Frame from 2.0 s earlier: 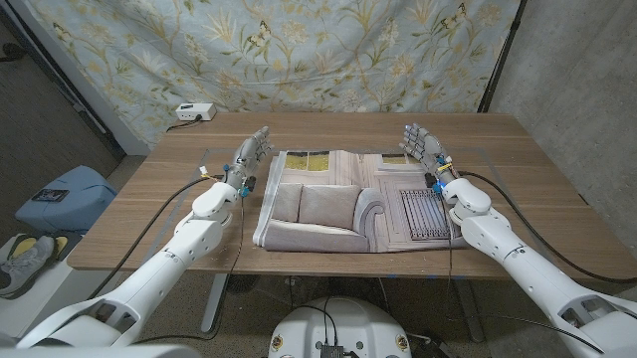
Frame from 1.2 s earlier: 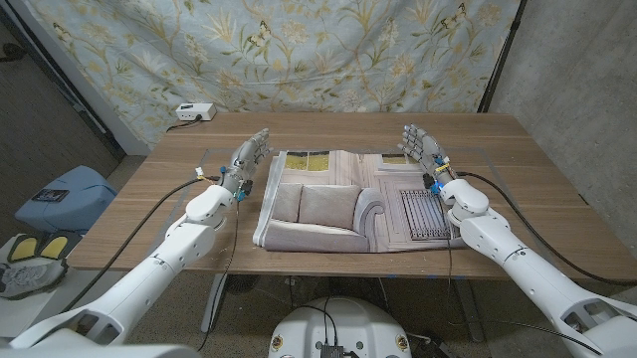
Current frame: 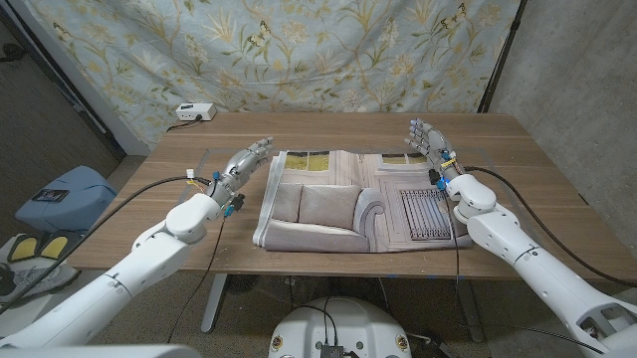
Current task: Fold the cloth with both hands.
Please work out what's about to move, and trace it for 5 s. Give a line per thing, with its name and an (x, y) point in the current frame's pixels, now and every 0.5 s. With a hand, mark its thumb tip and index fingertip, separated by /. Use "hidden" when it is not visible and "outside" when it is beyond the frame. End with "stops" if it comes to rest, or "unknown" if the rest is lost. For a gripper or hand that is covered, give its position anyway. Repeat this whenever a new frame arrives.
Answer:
left robot hand: (272, 155)/(272, 138) (277, 161)/(280, 143) (283, 162)/(285, 148) (286, 164)/(286, 150) (292, 173)/(291, 155) (278, 184)/(291, 166) (278, 189)/(290, 171) (281, 192)/(288, 175) (284, 195)/(286, 179) (287, 193)/(288, 180) (290, 192)/(292, 182)
right robot hand: (405, 140)/(411, 121) (409, 139)/(415, 120) (413, 137)/(418, 118) (417, 136)/(422, 117) (421, 137)/(425, 117) (425, 139)/(428, 119) (428, 140)/(429, 120) (431, 142)/(431, 121) (434, 143)/(432, 122) stops

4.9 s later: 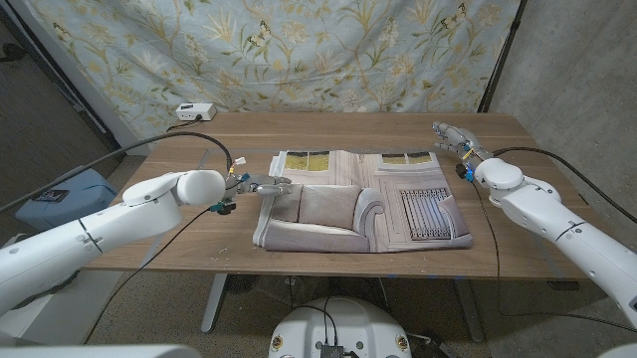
left robot hand: (290, 192)/(291, 181) (293, 191)/(295, 188) (292, 193)/(296, 191) stops
right robot hand: (435, 145)/(433, 124) (436, 145)/(433, 126) (436, 146)/(433, 126) (437, 147)/(434, 127) (440, 150)/(431, 130) (438, 151)/(426, 134) (436, 151)/(425, 138) (433, 151)/(424, 142) (434, 152)/(426, 145) (433, 154)/(425, 147) (431, 155)/(421, 150)

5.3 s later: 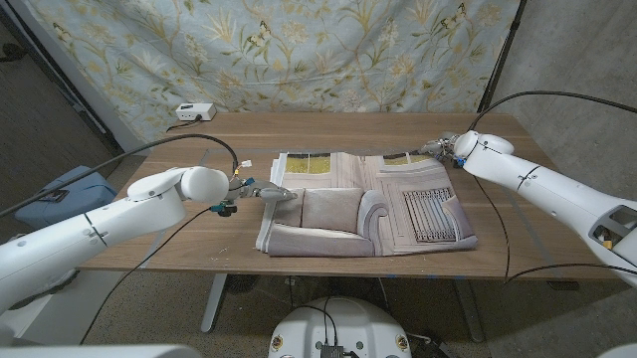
right robot hand: (429, 155)/(418, 152) (426, 157)/(415, 157) (425, 158)/(416, 160) (422, 154)/(414, 156) (416, 150)/(410, 152) (411, 144)/(406, 146) (406, 141)/(401, 146) (400, 139)/(396, 145) (393, 136)/(389, 142) (385, 134)/(381, 140) (378, 132)/(374, 138)

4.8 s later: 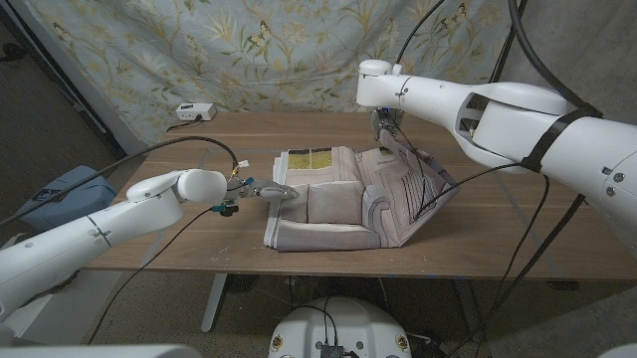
sofa-print cloth: (356, 197) (353, 196) (349, 195) (347, 193) (346, 191) (344, 190) (342, 190) (340, 189) (338, 186) stops
right robot hand: (381, 132)/(377, 138) (373, 132)/(369, 138) (365, 132)/(361, 138) (360, 126)/(355, 132) (355, 122)/(351, 129) (346, 120)/(341, 127) (338, 121)/(333, 128) (330, 122)/(325, 129) (321, 123)/(315, 130) (312, 125)/(306, 131) (296, 125)/(298, 129)

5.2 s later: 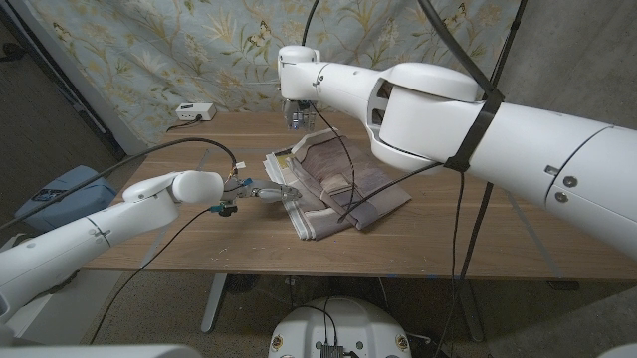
left robot hand: (284, 195)/(301, 195) (284, 195)/(302, 196) (286, 195)/(305, 197) (288, 189)/(305, 186) (296, 181)/(312, 177) (306, 173)/(323, 170) (316, 168)/(334, 166) (321, 176)/(339, 175) (319, 181)/(338, 184) (315, 183)/(337, 187) (314, 183)/(338, 186)
right robot hand: (290, 124)/(296, 128) (279, 120)/(286, 124) (290, 121)/(298, 124) (305, 123)/(315, 126) (318, 126)/(327, 129) (327, 131)/(336, 134) (336, 135)/(344, 138) (338, 132)/(347, 137) (342, 129)/(351, 135) stops

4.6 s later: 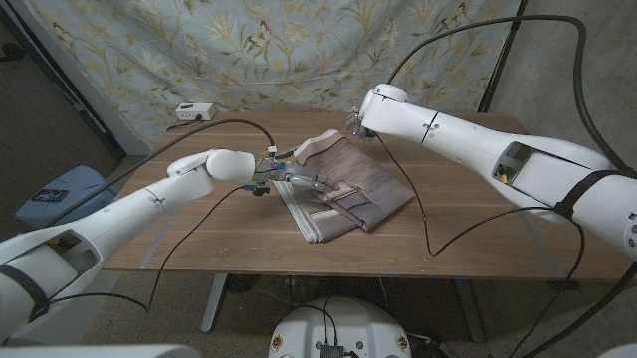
right robot hand: (345, 129)/(354, 134) (346, 130)/(356, 135) (344, 132)/(354, 136) (338, 136)/(350, 134) (329, 145)/(343, 133) (325, 151)/(340, 135) (325, 154)/(340, 139) (326, 156)/(342, 141) (326, 156)/(342, 141) (325, 153)/(341, 138) (326, 149)/(341, 135)

